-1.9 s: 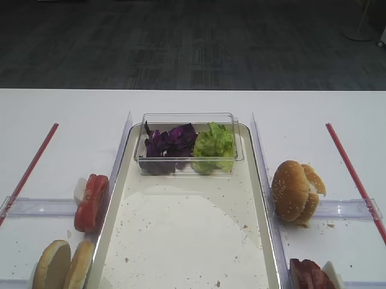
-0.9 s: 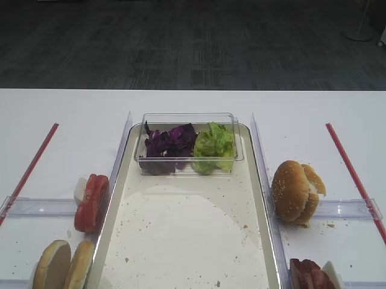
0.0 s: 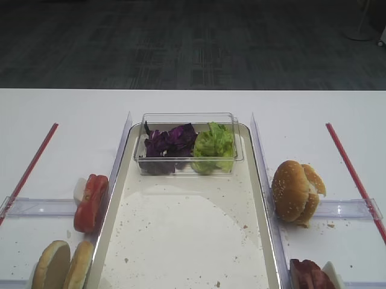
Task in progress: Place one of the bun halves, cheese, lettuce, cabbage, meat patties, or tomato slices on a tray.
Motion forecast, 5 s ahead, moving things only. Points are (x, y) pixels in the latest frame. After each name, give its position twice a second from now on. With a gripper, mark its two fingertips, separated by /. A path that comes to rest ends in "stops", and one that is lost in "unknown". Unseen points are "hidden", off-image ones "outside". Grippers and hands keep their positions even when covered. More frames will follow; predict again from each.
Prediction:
plain bun half: (78, 270) (78, 270) (78, 270) (78, 270) (78, 270) (78, 270) (78, 270) (77, 271) (71, 274) (68, 271) (85, 239)
robot's left gripper: outside outside outside (1, 260)/(52, 266) (62, 270)/(112, 276) (72, 272)/(119, 280) (67, 265)/(109, 271) (65, 266)/(94, 271) (74, 271)/(80, 272) (76, 265)/(79, 266) (90, 221)/(93, 221)

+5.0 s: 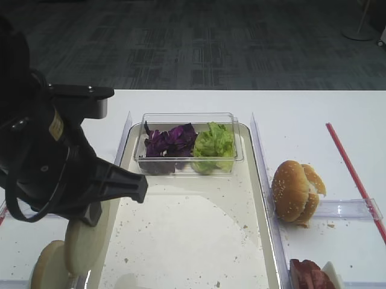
plain bun half: (87, 237) (130, 215) (174, 192) (193, 193) (198, 211) (198, 219) stops
robot's left gripper: (91, 218)/(95, 219) (138, 199)/(142, 199) (200, 177)/(203, 176) (192, 184)/(194, 183) (199, 205)/(202, 204) (192, 210)/(205, 207) (169, 210)/(204, 200) (172, 200)/(207, 190) (167, 167)/(205, 154) (128, 173)/(170, 167) (35, 183)/(81, 186)

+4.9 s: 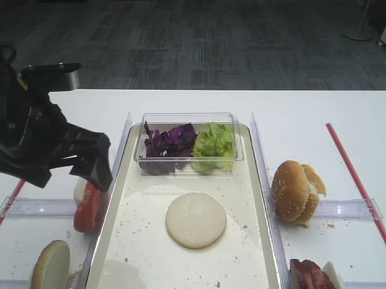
robot's left gripper: (56, 182)/(100, 184) outside/(36, 185) outside/(3, 182) outside outside outside stops

